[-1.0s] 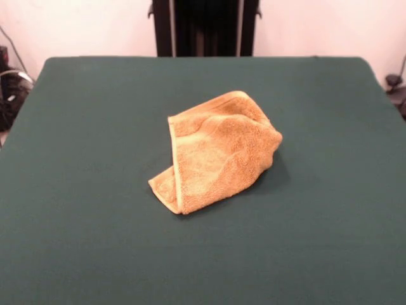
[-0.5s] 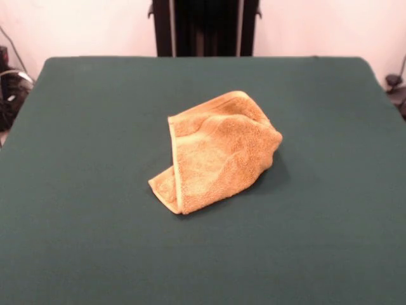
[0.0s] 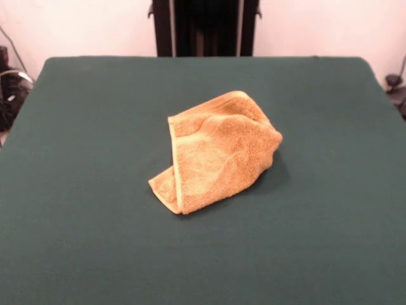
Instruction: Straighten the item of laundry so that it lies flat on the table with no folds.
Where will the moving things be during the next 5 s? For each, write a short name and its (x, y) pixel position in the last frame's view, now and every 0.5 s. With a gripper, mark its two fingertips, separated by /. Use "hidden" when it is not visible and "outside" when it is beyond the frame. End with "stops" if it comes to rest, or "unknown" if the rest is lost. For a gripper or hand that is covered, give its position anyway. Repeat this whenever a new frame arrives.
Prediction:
gripper: outside (283, 6)/(261, 5) outside outside outside outside outside outside outside outside outside

